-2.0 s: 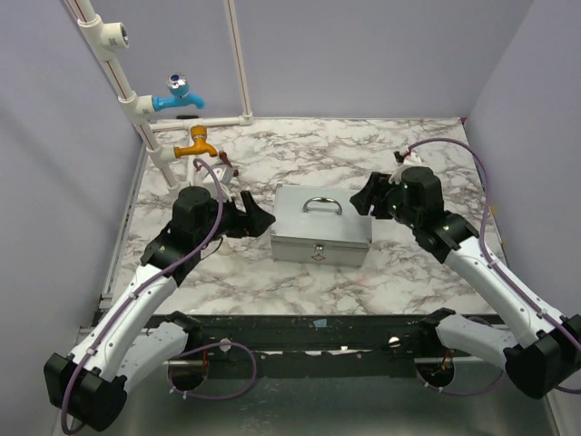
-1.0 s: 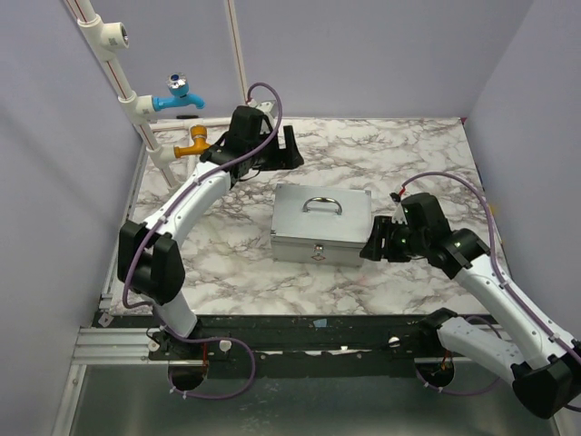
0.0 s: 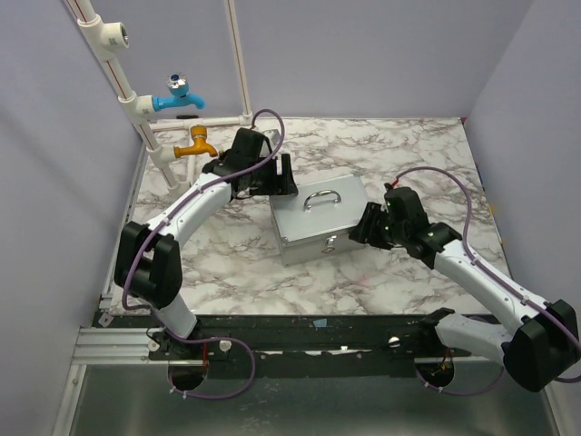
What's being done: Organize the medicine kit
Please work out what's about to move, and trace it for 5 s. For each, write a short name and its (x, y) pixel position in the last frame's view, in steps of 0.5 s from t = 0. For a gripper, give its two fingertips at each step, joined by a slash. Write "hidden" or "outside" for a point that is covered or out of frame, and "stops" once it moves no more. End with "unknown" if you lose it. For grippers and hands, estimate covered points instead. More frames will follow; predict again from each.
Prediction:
silver metal medicine case: (320, 219) (310, 216) (304, 218) (303, 220) (303, 220) (303, 220) (303, 221) (303, 225) stops
robot's left gripper: (276, 192)/(297, 191) (264, 210)/(285, 211) (262, 232)/(284, 234) (249, 222)/(275, 226) (270, 203)/(295, 209) (288, 207)/(310, 213) (301, 207)/(307, 209) (304, 207)/(307, 208) (301, 207)/(303, 209) (299, 212)/(301, 214) (289, 196)/(307, 224)
robot's right gripper: (352, 234)/(365, 238) (344, 219)/(358, 222) (341, 208)/(357, 211) (349, 204)/(368, 207) (350, 222)/(367, 228) (348, 227)/(362, 236) (349, 228)/(362, 236) (348, 234)/(361, 240) (337, 250)/(348, 251) (325, 254)/(338, 248) (317, 252)/(328, 239)

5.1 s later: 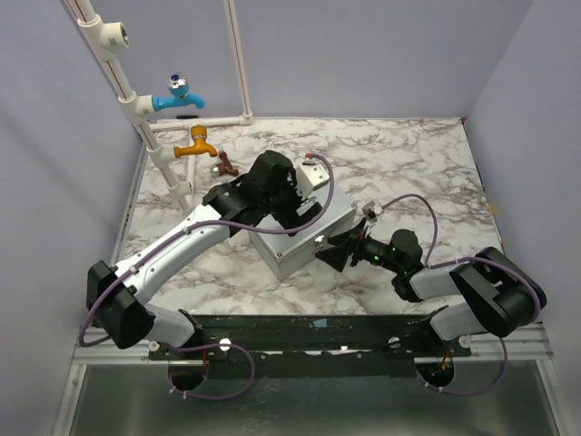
robot's left gripper: (288, 193)/(307, 221) (272, 200)/(299, 220) (267, 211)/(296, 227) (267, 211)/(297, 226) (269, 210)/(298, 225) (270, 209)/(299, 224) (271, 208)/(300, 223) stops

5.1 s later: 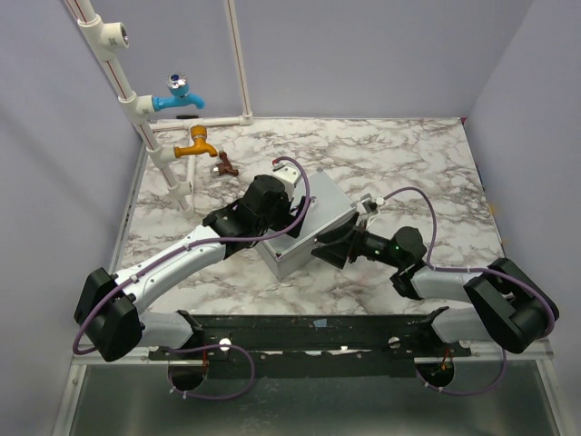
robot's right gripper: (313, 249)/(318, 237) (314, 248)/(320, 235) (319, 248)/(329, 236) (316, 250)/(326, 242) (314, 251)/(323, 241) (311, 250)/(320, 239) (309, 248)/(318, 237) (314, 249)/(322, 236) (313, 257)/(323, 250) (310, 255)/(319, 249) (309, 254)/(318, 247)

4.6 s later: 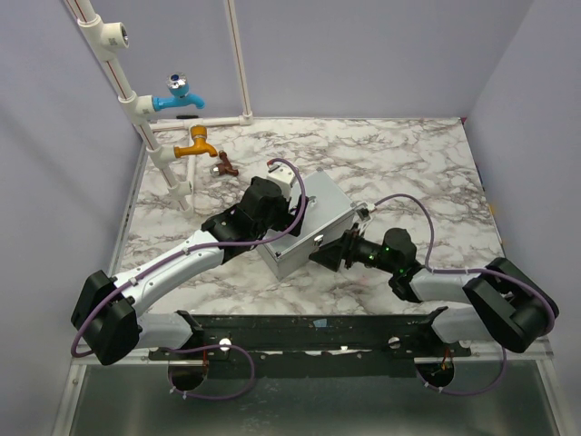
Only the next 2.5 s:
robot's left gripper: (274, 205)/(303, 217) (274, 204)/(304, 217) (273, 205)/(303, 217) (259, 212)/(290, 223) (236, 208)/(270, 218) (203, 206)/(240, 216)
robot's right gripper: (310, 255)/(319, 248) (309, 254)/(318, 247) (310, 255)/(321, 245) (320, 242)/(339, 231) (331, 212)/(357, 205) (355, 184)/(388, 186)

